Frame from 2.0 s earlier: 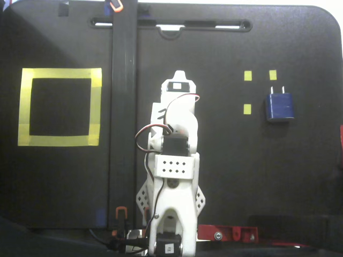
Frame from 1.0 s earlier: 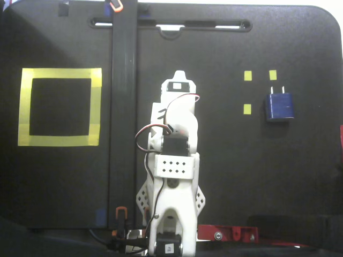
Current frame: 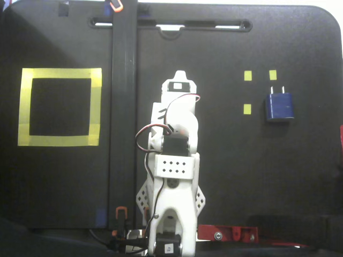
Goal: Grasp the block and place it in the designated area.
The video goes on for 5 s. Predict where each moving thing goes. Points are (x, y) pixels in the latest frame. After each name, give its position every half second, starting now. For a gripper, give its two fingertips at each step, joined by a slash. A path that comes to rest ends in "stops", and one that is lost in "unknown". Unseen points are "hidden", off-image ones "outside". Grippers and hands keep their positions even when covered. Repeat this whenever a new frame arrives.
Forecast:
white robot gripper: (181, 74)/(181, 71) (195, 78)/(196, 75) (230, 91)/(231, 88) (254, 105)/(257, 103) (262, 110)/(264, 108) (270, 102)/(272, 99) (274, 98)/(276, 96) (277, 95)/(280, 92) (280, 92)/(283, 91) (279, 92)/(283, 92) (278, 92)/(286, 94)

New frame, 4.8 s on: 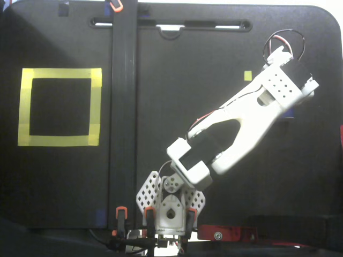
white robot gripper: (279, 92)/(284, 93) (277, 92)/(290, 95) (275, 94)/(297, 97) (274, 99)/(300, 101) (271, 102)/(297, 104) (268, 106)/(295, 107) (267, 106)/(295, 107) (267, 107)/(294, 108) (267, 107)/(293, 107) (267, 107)/(291, 107) (273, 101)/(297, 102)

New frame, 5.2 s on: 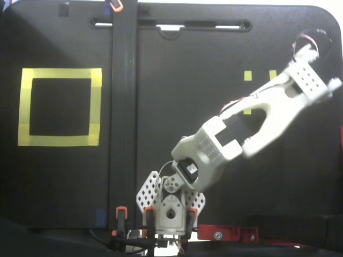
white robot gripper: (277, 97)/(301, 98) (282, 89)/(307, 90) (272, 78)/(297, 81) (237, 60)/(260, 64) (185, 58)/(206, 53) (133, 55)/(152, 41) (93, 61)/(108, 40) (74, 75)/(85, 52) (65, 81)/(76, 58) (61, 85)/(71, 63) (58, 97)/(67, 76)

